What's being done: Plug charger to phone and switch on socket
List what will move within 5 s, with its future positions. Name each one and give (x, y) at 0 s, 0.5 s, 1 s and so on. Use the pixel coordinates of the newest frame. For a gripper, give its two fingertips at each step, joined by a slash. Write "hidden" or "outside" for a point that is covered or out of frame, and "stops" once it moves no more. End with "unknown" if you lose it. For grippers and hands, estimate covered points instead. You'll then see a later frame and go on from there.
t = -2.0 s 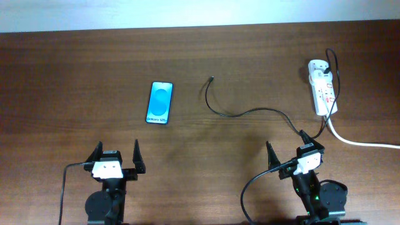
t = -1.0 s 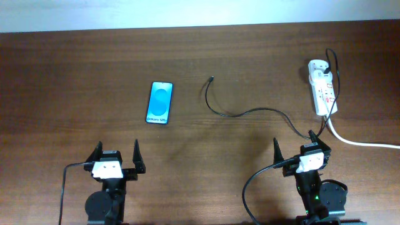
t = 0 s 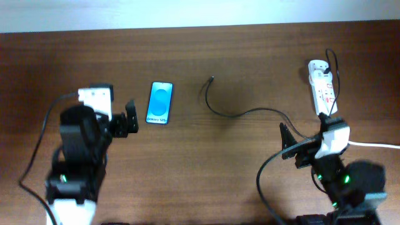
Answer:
blue-screen Galaxy phone: (160, 103) (160, 103) (160, 103) (160, 103) (160, 103) (161, 102) (163, 101) (166, 100) (183, 94) (202, 83) (197, 81)
robot's left gripper: (94, 105)/(131, 105) (116, 70)/(149, 72) (147, 75)/(175, 77) (149, 96)/(176, 99) (147, 102)/(173, 104) (150, 102)/(171, 104) (151, 104)/(171, 105) (156, 98)/(177, 92) (177, 101)/(191, 84) (203, 92)/(212, 68) (194, 90)/(203, 69)
robot's right gripper: (282, 124)/(318, 114) (266, 97)/(296, 93) (257, 101)/(284, 99) (257, 102)/(284, 100) (257, 101)/(284, 99) (257, 101)/(284, 99) (257, 99)/(284, 97) (256, 95)/(282, 95) (232, 84)/(258, 88) (254, 77)/(280, 90) (203, 77)/(224, 82)

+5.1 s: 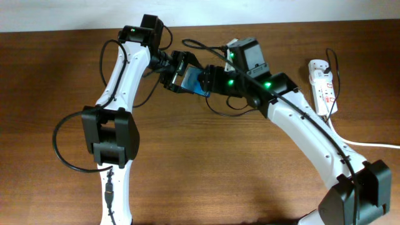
blue-screen Galaxy phone: (196, 81) (196, 81) (196, 81) (225, 72) (223, 47) (202, 37) (198, 30) (199, 25) (193, 27) (175, 38) (157, 49)
robot's left gripper: (194, 91)/(202, 69) (194, 91)/(203, 70) (194, 92)/(203, 70) (199, 77)/(202, 72) (199, 51)/(200, 42) (195, 47)/(197, 36) (199, 14)/(199, 3) (199, 7)/(199, 6) (179, 22)/(179, 21) (144, 38)/(144, 37) (147, 38)/(147, 38)
robot's right gripper: (199, 77)/(218, 81) (199, 78)/(208, 80) (199, 80)/(201, 81) (228, 69)/(228, 69) (239, 39)/(239, 39) (200, 41)/(201, 41) (199, 28)/(199, 29) (199, 25)/(199, 25) (222, 28)/(233, 43) (210, 77)/(223, 82) (206, 80)/(214, 85)

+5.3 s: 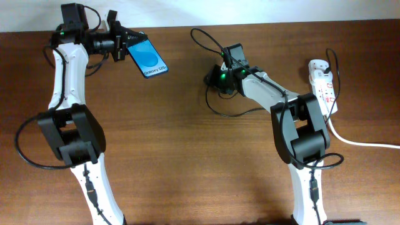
blue-screen Galaxy phone: (146, 56) (148, 59) (162, 64) (172, 57) (181, 50) (191, 43) (200, 45) stops
black charger cable: (280, 112) (279, 112) (285, 119) (278, 119) (271, 119) (264, 119) stops
robot's left gripper: (147, 39)/(147, 38) (149, 46)/(149, 45) (170, 45)/(170, 44) (214, 40)/(214, 40) (194, 18)/(194, 17) (202, 21)/(202, 20) (210, 23)/(210, 22) stops
robot's right gripper: (204, 78)/(211, 82) (202, 84)/(202, 84) (225, 95)/(225, 95) (229, 108)/(229, 108) (197, 92)/(197, 92) (202, 87)/(202, 87) (202, 87)/(202, 87) (203, 85)/(203, 85) stops

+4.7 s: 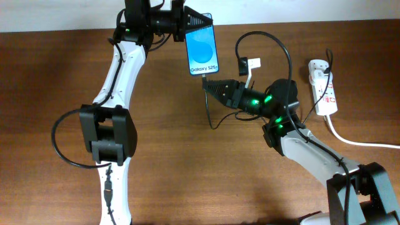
blue-screen Galaxy phone: (201, 44) (202, 44) (202, 44) (202, 44) (202, 44) (201, 46) (203, 57) (204, 70) (185, 91) (190, 102) (188, 104)
robot's left gripper: (212, 23)/(212, 22) (212, 22)/(212, 22) (212, 22)/(212, 22) (212, 23)/(213, 22) (213, 23)/(213, 22) (213, 23)/(213, 23) (215, 27)/(215, 26) (214, 50)/(215, 49) (189, 75)/(189, 75) (189, 87)/(194, 85) (180, 92)/(189, 89)
robot's right gripper: (205, 84)/(205, 84) (208, 83)/(208, 83) (208, 83)/(208, 83) (208, 83)/(208, 83) (207, 81)/(207, 81) (205, 76)/(207, 77) (249, 64)/(254, 70) (253, 79)/(272, 87) (249, 84)/(275, 85) (246, 86)/(273, 86) (246, 88)/(273, 88)

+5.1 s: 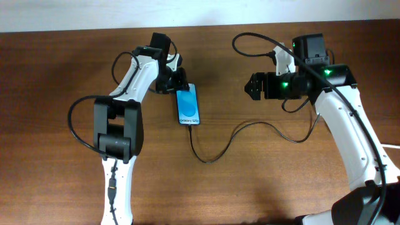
robot's left gripper: (179, 91)/(188, 89) (168, 91)/(185, 89) (133, 50)/(159, 44) (123, 38)/(156, 32) stops
robot's right gripper: (246, 88)/(273, 88) (247, 91)/(274, 90) (292, 75)/(321, 80) (352, 84)/(374, 102) (340, 84)/(365, 96) (332, 82)/(354, 97) (329, 85)/(350, 101) (363, 72)/(390, 90) (290, 38)/(329, 33) (294, 138)/(334, 140) (278, 96)/(315, 90)

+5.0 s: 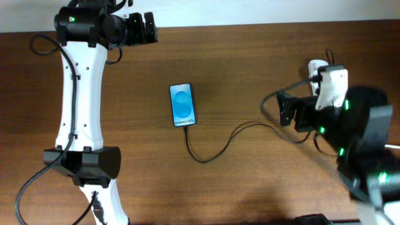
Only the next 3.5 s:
robot's left gripper: (123, 38)/(156, 32) (123, 38)/(156, 32) (123, 38)/(156, 32) (124, 43)/(156, 37) (117, 91)/(151, 97) (109, 141)/(142, 144) (105, 141)/(139, 143) (104, 141)/(139, 143)
robot's right gripper: (278, 96)/(315, 90) (277, 130)/(311, 123) (272, 139)/(304, 133) stops

